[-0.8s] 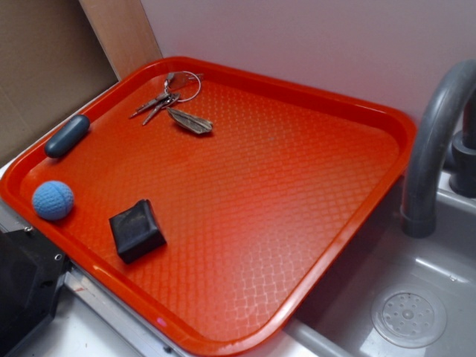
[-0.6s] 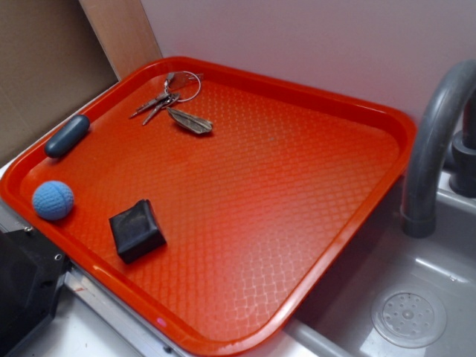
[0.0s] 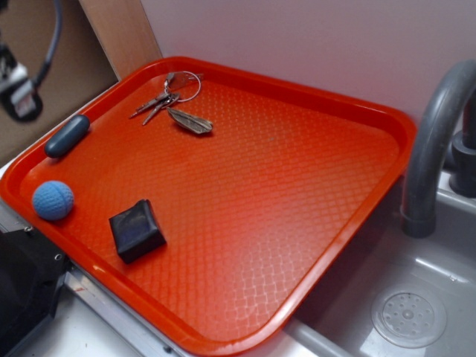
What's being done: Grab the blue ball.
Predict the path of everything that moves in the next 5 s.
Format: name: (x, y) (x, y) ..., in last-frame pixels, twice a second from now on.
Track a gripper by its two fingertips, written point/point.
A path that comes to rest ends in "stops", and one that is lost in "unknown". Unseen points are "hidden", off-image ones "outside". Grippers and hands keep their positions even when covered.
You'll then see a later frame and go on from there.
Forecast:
blue ball: (53, 200) (54, 201) (61, 206) (75, 199) (64, 197) (52, 197) (53, 199) (55, 201) stops
robot's right gripper: (2, 89)/(32, 111) (49, 192)/(69, 210) (73, 205)/(88, 220) (72, 135)/(84, 146) (52, 9)/(61, 15) (42, 55)/(59, 70) (31, 129)/(56, 158) (34, 167)/(56, 191) (67, 190)/(86, 212) (69, 199)/(85, 219) (70, 199)/(84, 217)

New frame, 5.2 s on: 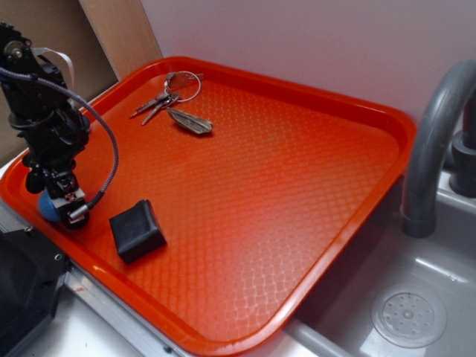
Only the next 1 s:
blue ball: (58, 203) (66, 149) (64, 14)
robot's right gripper: (70, 199)/(84, 217) (82, 140)/(101, 156) (70, 7)/(96, 19)

